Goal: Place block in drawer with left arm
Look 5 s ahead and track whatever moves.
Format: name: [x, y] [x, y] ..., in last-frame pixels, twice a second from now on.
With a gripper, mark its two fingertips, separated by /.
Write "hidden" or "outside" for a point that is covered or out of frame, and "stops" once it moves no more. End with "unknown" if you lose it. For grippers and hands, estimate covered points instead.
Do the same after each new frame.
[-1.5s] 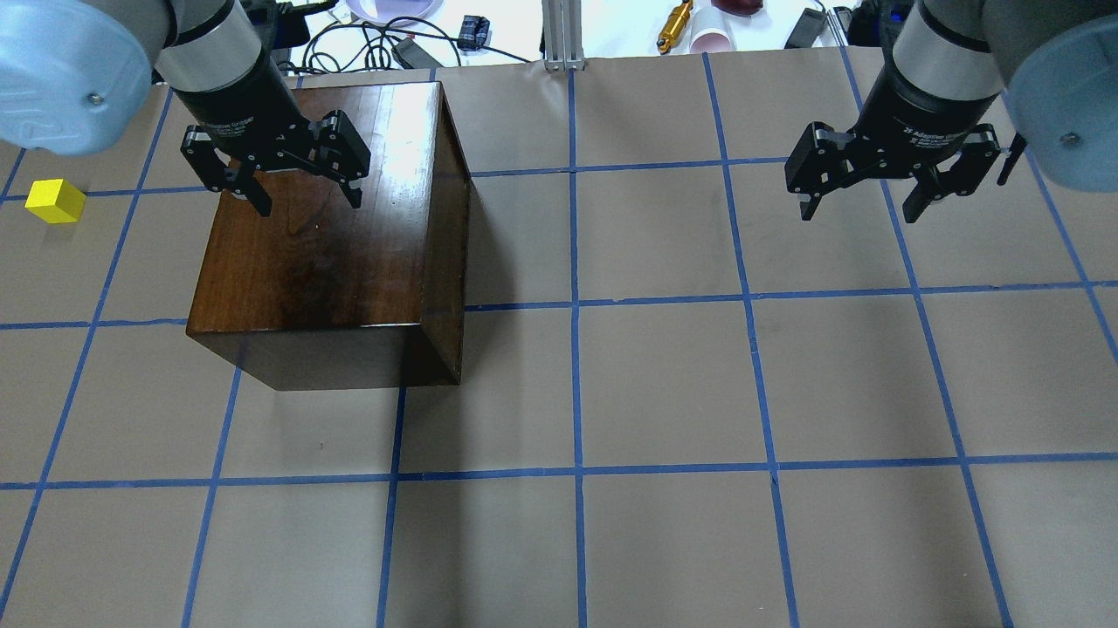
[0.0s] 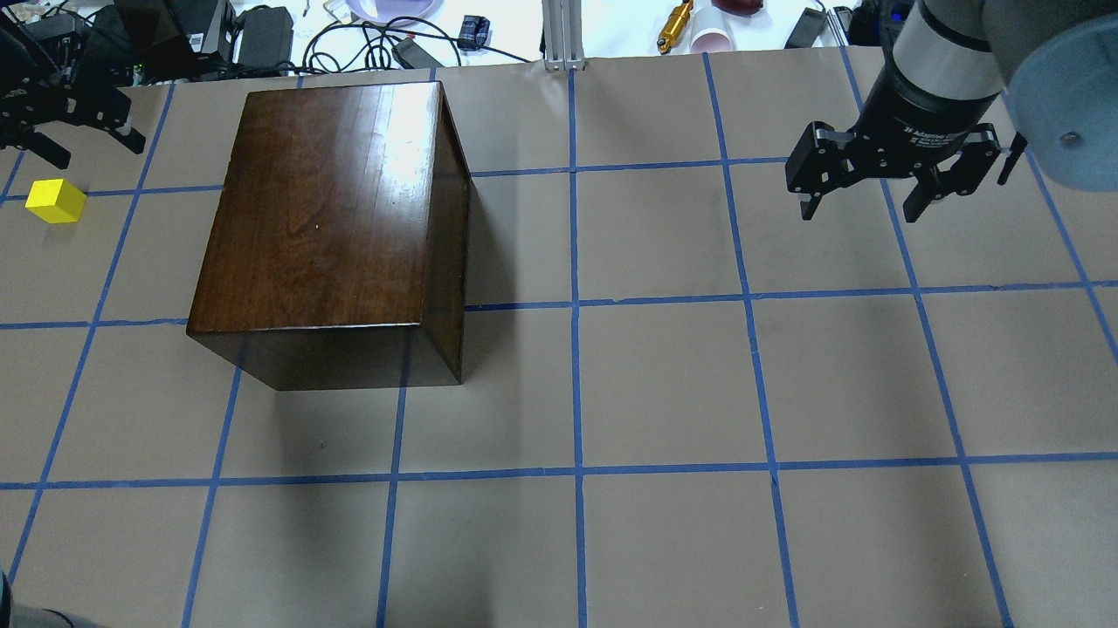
wooden drawer: hidden hidden hidden hidden hidden [297, 229] [294, 229] [286, 230] [271, 230] [259, 232] [254, 232]
left gripper: [65, 164]/[140, 148] [84, 176]/[148, 166] [128, 204]/[179, 189] [177, 235]/[212, 216] [183, 242]/[216, 220] [185, 241]/[217, 220] [182, 232]/[213, 215] [174, 226]/[210, 215] [159, 228]/[200, 219] [148, 221]/[186, 215] [142, 215]/[182, 212]

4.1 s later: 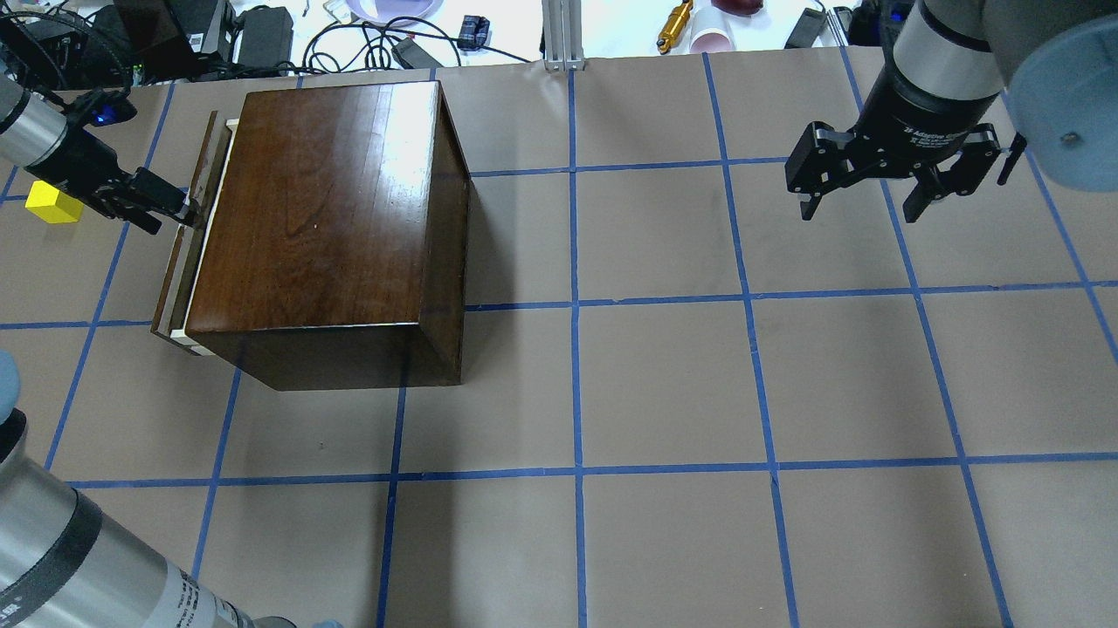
wooden drawer: [267, 230] [258, 232] [253, 232] [242, 233] [229, 234] [211, 235] stops
left gripper: [156, 229]/[197, 220] [146, 219]/[185, 214] [141, 214]/[181, 211] [132, 209]/[171, 212] [121, 204]/[159, 213] [102, 203]/[139, 212] [68, 187]/[112, 195] [15, 170]/[64, 179] [24, 177]/[62, 187] [33, 184]/[61, 195] [38, 186]/[59, 200]

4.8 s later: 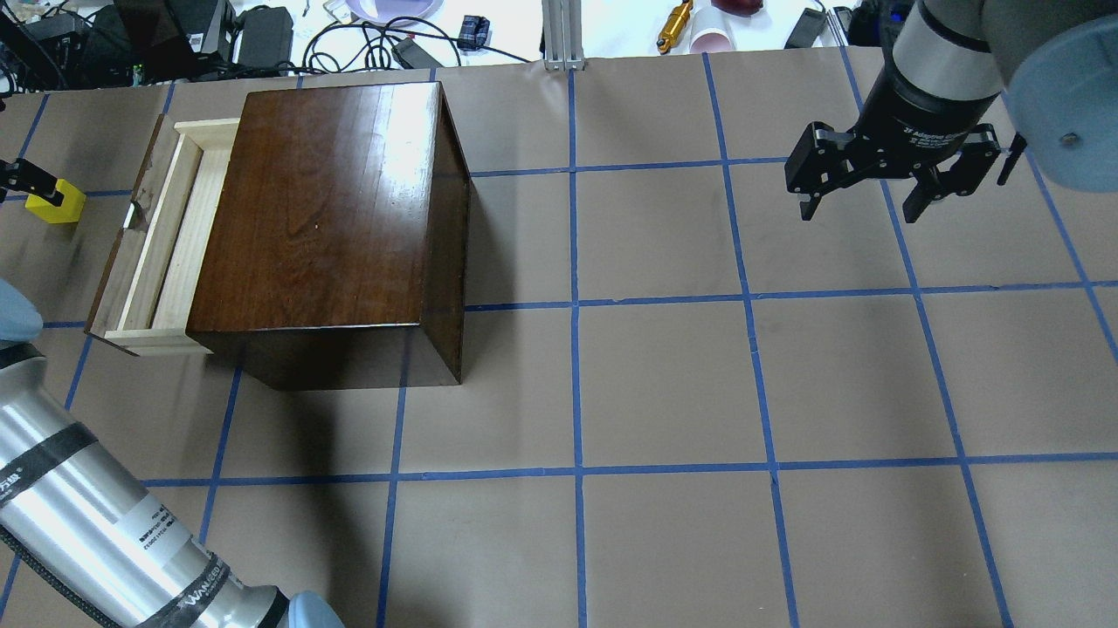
yellow block: [56, 201] [51, 197] [47, 193] [39, 186] [33, 147] [61, 112] [126, 143] [184, 175] [198, 199] [204, 209] [204, 209]
left gripper: [38, 188]/[59, 201] [37, 183]/[58, 199] [36, 178]/[57, 198] [30, 170]/[51, 193] [24, 131]/[46, 154] [49, 98]/[75, 116] [104, 138]/[140, 144] [155, 176]/[198, 173] [164, 197]/[211, 191] [141, 198]/[205, 180] [138, 157]/[214, 146]

